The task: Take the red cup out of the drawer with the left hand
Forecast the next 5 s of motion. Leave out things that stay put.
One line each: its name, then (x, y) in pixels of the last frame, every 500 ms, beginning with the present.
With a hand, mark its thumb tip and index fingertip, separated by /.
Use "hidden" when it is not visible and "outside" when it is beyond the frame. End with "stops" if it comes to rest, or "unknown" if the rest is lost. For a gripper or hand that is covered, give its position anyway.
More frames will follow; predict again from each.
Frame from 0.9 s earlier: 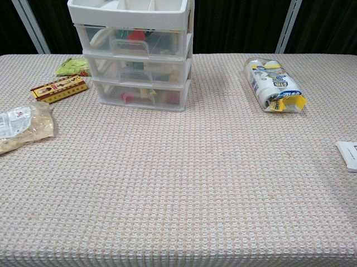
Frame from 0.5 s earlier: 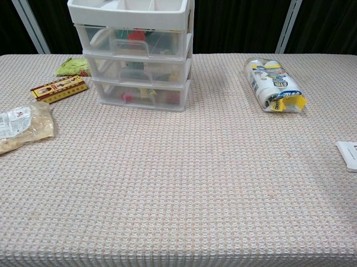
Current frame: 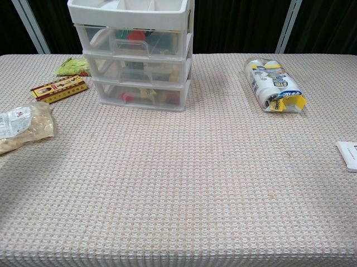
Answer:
small red cup: (136, 37) (136, 37) (136, 37) (136, 37) (137, 37) (137, 39) (133, 42) (131, 43) (130, 43) (127, 47) (126, 56)
clear plastic drawer: (135, 37) (135, 37) (135, 37) (135, 37) (136, 37) (135, 39) (131, 43) (130, 44) (129, 45) (127, 50) (123, 57)
left robot hand: outside (101, 96)/(105, 81) (121, 70)/(121, 58) (139, 59)/(137, 50) (147, 57)/(146, 50) (145, 59)/(146, 53) (132, 77)/(135, 63) (106, 88)/(114, 55) (95, 65)/(110, 26) (104, 76)/(115, 55) (98, 87)/(117, 56)

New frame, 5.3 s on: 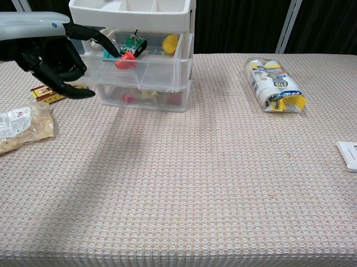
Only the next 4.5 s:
small red cup: (126, 61) (126, 61) (124, 61) (126, 61) (126, 61) (127, 61) (156, 76) (186, 112) (211, 148) (229, 149)
left robot hand: (94, 93)/(118, 56) (83, 42)/(104, 15) (114, 51)/(137, 34) (116, 66)/(136, 55) (114, 70)/(136, 56) (119, 67)/(136, 58) (147, 84)/(166, 73) (176, 120)/(197, 108) (178, 114)/(179, 94) (162, 55)/(134, 17)

